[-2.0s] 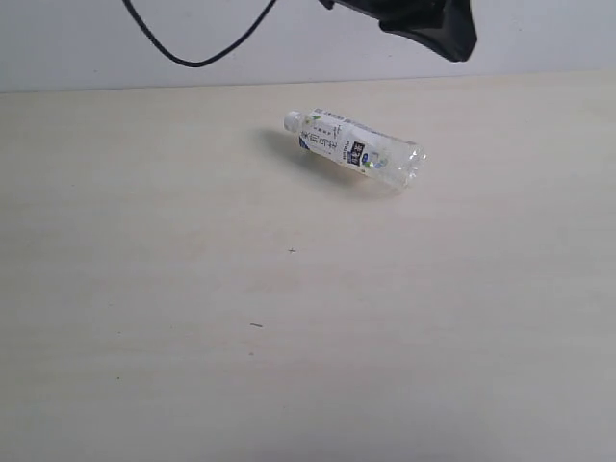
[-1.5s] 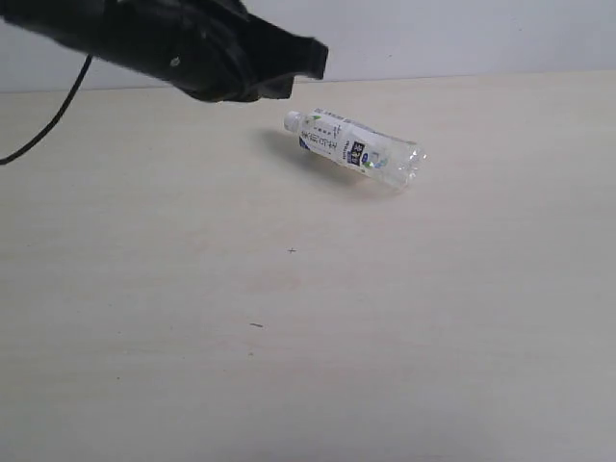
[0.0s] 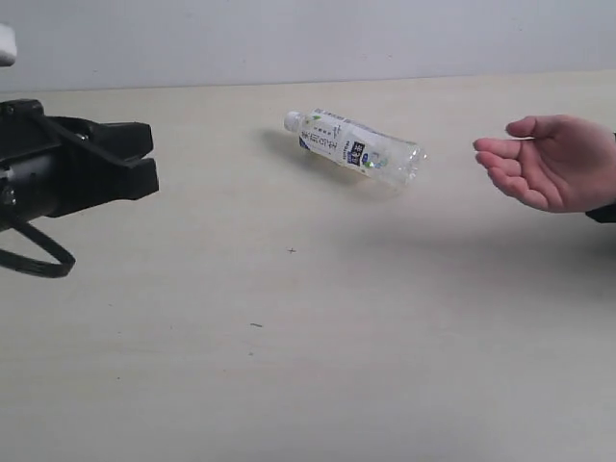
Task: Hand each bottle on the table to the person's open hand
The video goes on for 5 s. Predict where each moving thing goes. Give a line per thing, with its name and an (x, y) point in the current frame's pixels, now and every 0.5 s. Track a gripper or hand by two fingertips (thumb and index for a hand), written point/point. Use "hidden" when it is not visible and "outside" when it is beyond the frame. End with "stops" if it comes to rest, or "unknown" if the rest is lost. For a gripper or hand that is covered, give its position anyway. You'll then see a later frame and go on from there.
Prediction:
clear plastic bottle with white label: (356, 148) (356, 148) (356, 148) (356, 148) (356, 148) (356, 148) (356, 148) (356, 148) (356, 147) (363, 95) (435, 30)
person's hand: (507, 129)/(475, 144) (491, 131)/(451, 146) (474, 133)/(427, 148) (468, 138)/(421, 153) (466, 145)/(418, 159) (464, 150)/(417, 164) (464, 154)/(417, 169) (465, 158)/(418, 175) (463, 166)/(417, 185) (461, 168)/(415, 187) (459, 160)/(413, 177)
robot's left gripper: (172, 135)/(173, 135) (150, 159)/(150, 159) stops
robot's right gripper: outside outside outside outside outside (371, 89)/(381, 78) (353, 155)/(383, 117) (350, 170)/(379, 132) (353, 167)/(374, 140) (350, 128)/(377, 103) (382, 24)/(427, 1)

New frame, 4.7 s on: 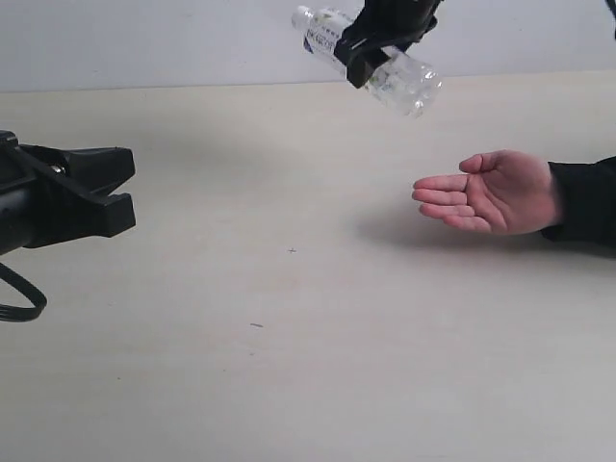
clear plastic bottle with white label: (368, 61) (480, 10) (574, 40) (560, 112) (526, 160) (503, 181) (508, 185) (517, 192) hidden hidden hidden
person's hand: (460, 167)/(414, 185) (458, 156)/(413, 171) (461, 160)/(418, 175) (466, 167)/(427, 184) (465, 170)/(429, 183) (466, 162)/(433, 173) (472, 162)/(443, 173) (491, 160)/(454, 180) outside outside outside
robot's right gripper: (353, 87)/(387, 64) outside (527, 15)/outside (526, 130)/(596, 114) (487, 175)/(546, 160) (466, 195)/(521, 183) (457, 196)/(530, 182) (480, 146)/(561, 128) outside outside outside

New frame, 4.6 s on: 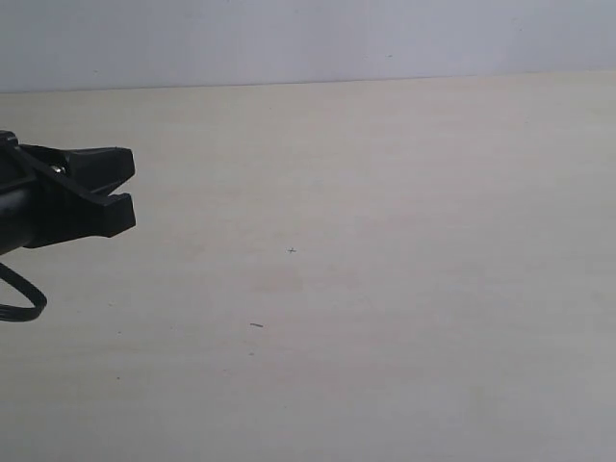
robot's left gripper: (150, 160)/(150, 160) (150, 160)/(150, 160) (150, 160)/(150, 160) (150, 160)/(150, 160) (150, 160)/(150, 160) (150, 160)/(150, 160) (142, 152)/(143, 152) outside outside outside outside

